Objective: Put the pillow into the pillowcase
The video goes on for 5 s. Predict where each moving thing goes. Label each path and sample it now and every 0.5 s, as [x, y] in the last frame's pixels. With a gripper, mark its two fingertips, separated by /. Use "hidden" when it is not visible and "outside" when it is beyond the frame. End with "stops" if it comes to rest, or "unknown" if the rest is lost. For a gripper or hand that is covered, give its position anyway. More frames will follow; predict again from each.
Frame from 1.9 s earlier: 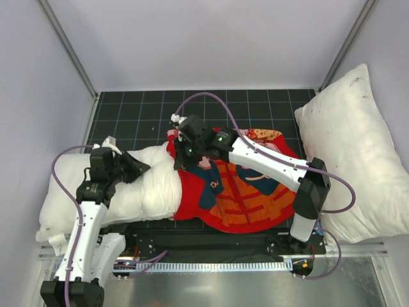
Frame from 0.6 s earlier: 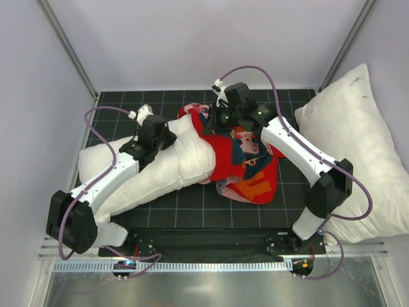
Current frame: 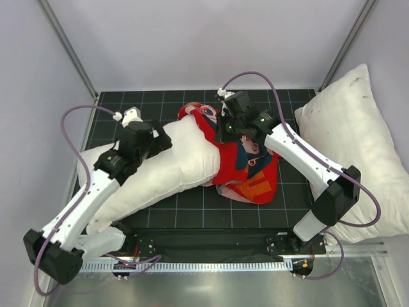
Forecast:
white pillow with tag: [153, 166] [148, 170] [145, 173] [142, 174] [137, 178] [137, 179] [144, 173] [154, 168] [160, 165] stops
red patterned pillowcase: [238, 155] [232, 156] [230, 156] [231, 158] [230, 161] [230, 161] [231, 158] [235, 155] [240, 153] stops
robot's left gripper: [148, 148]/[169, 138] [140, 172]/[157, 164] [158, 170]/[160, 169] [159, 138]/[160, 137] [148, 151]/[168, 144] [139, 171]/[161, 165] [161, 155]/[161, 155] [164, 137]/[165, 137] [174, 146]/[174, 146] [143, 145]/[165, 136] [109, 168]/[127, 152]
robot's right gripper: [215, 141]/[216, 140] [200, 145]/[200, 145] [163, 146]/[163, 146] [171, 122]/[171, 122] [184, 160]/[185, 160] [190, 151]/[190, 150] [181, 139]/[182, 139] [175, 121]/[175, 121] [200, 148]/[207, 147] [193, 123]/[209, 120] [206, 131]/[207, 131]

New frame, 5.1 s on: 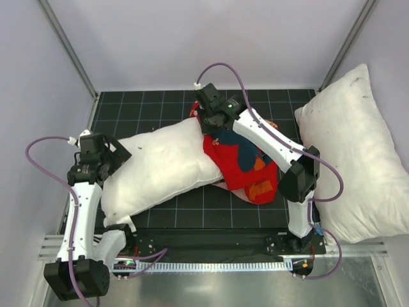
white pillow with tag: [164, 164] [162, 166] [157, 167] [152, 168] [150, 169] [150, 169] [147, 163] [175, 153] [214, 122] [230, 105] [237, 98]
red patterned pillowcase: [243, 152] [234, 151] [231, 152] [228, 155] [226, 155] [226, 152] [229, 147] [241, 136] [251, 128] [256, 125] [257, 125]
robot's left gripper: [111, 171]/[128, 154] [131, 161]/[131, 160] [132, 149]/[132, 149] [131, 154]/[131, 154] [130, 155]/[131, 155] [132, 154]/[132, 154] [126, 151]/[134, 146] [107, 139]/[129, 128] [117, 160]/[138, 149] [157, 164]/[174, 154] [201, 146]/[217, 139]
robot's right gripper: [204, 132]/[204, 132] [174, 136]/[175, 135] [160, 128]/[161, 128] [157, 157]/[172, 153] [172, 178]/[185, 157] [162, 194]/[170, 168] [165, 172]/[166, 171] [220, 145]/[221, 144] [263, 112]/[264, 113] [272, 100]/[272, 101] [278, 95]/[278, 96]

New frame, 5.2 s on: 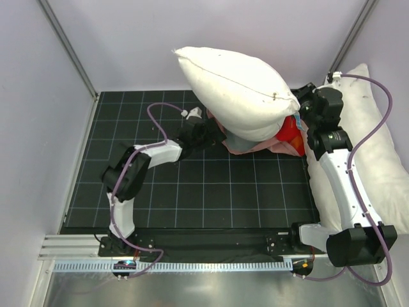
white pillow with tag: [239, 96] [238, 96] [248, 86] [254, 88] [235, 126] [222, 159] [232, 169] stops
red patterned pillowcase: [257, 125] [257, 125] [254, 125] [198, 148] [172, 158] [151, 168] [158, 168] [161, 168] [163, 168] stops
robot's left gripper: [208, 143]/[225, 137] [224, 137]/[225, 136] [216, 110]/[216, 110] [206, 82]/[206, 82] [210, 130]/[210, 130] [208, 146]/[208, 146] [202, 157]/[203, 157] [222, 156]/[223, 156] [217, 156]/[235, 163] [189, 183]/[208, 194] [194, 189]/[194, 189]
robot's right gripper: [280, 94]/[281, 95] [280, 94]/[280, 94] [281, 96]/[282, 96] [243, 118]/[243, 118] [228, 169]/[229, 169] [235, 184]/[253, 183] [281, 162]/[303, 170] [272, 167]/[294, 176] [260, 168]/[279, 177] stops

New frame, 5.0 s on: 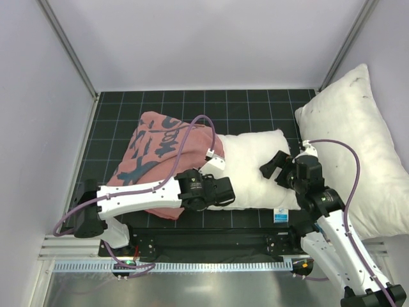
white pillow with tag: [234, 171] [229, 171] [229, 179] [232, 179] [234, 177] [230, 174] [221, 162] [221, 157] [222, 157] [226, 163] [224, 163]
red patterned pillowcase: [165, 168] [165, 168] [154, 183] [152, 177] [157, 172] [155, 167] [152, 165] [148, 164] [149, 164] [147, 169] [147, 169]
robot's left gripper: [192, 187]/[193, 188] [227, 187]/[227, 187] [215, 170]/[216, 170] [200, 135]/[201, 135] [200, 125]/[200, 125] [195, 114]/[197, 114] [171, 115]/[194, 119] [174, 154]/[196, 163] [185, 162]/[185, 162] [173, 151]/[174, 151] [177, 153]/[177, 153]
robot's right gripper: [261, 168]/[279, 176] [250, 174]/[251, 174] [249, 174]/[250, 174] [253, 161]/[271, 162] [228, 184]/[242, 170] [218, 174]/[221, 170] [214, 155]/[215, 154] [212, 150]/[213, 149] [213, 151]/[213, 150] [230, 146]/[251, 137] [261, 169]/[285, 171]

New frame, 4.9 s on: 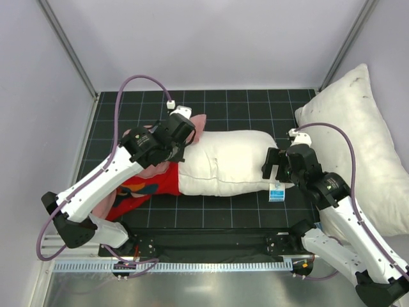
white pillow with tag: [225, 163] [224, 161] [234, 154] [238, 148] [231, 145] [231, 148] [233, 148] [234, 147] [235, 148] [237, 152] [240, 148]
red patterned pillowcase: [147, 169] [151, 168] [161, 167] [164, 165] [154, 159] [150, 162] [148, 164] stops
robot's left gripper: [177, 153]/[177, 153] [195, 157]/[195, 157] [210, 118]/[210, 118] [210, 99]/[210, 99] [210, 101]/[210, 101] [215, 82]/[235, 86] [204, 117]/[230, 125] [191, 153]/[206, 157] [194, 155]/[196, 156] [191, 155]/[193, 155] [201, 155]/[202, 155]
robot's right gripper: [263, 168]/[287, 170] [254, 161]/[255, 161] [287, 110]/[288, 110] [263, 124]/[264, 124] [258, 113]/[259, 114] [250, 120]/[268, 127] [258, 119]/[277, 126] [255, 117]/[274, 124] [256, 118]/[275, 124] [265, 120]/[286, 123] [257, 146]/[277, 148]

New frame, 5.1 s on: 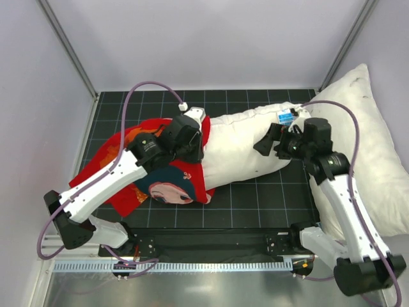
white pillow with tag: [240, 147] [229, 147] [229, 191] [230, 194] [230, 194] [231, 194] [239, 191] [236, 177] [235, 170] stops
red patterned pillowcase: [147, 164] [158, 161] [160, 159] [155, 160] [156, 157] [156, 157] [156, 159] [151, 170] [149, 176] stops
robot's left gripper: [201, 155]/[203, 155] [238, 128]/[240, 129] [222, 115]/[223, 115] [209, 141]/[231, 150] [164, 158]/[188, 168] [180, 168]/[180, 168] [186, 181]/[186, 182] [207, 201]/[208, 201] [198, 184]/[198, 185] [206, 178]/[206, 178] [241, 175]/[242, 175]
robot's right gripper: [255, 146]/[274, 148] [227, 148]/[228, 148] [230, 157]/[231, 157] [237, 167]/[244, 167] [233, 176]/[243, 174] [220, 190]/[232, 183] [215, 183]/[220, 181] [211, 172]/[212, 172] [204, 173]/[208, 172] [174, 178]/[174, 178] [167, 166]/[167, 166]

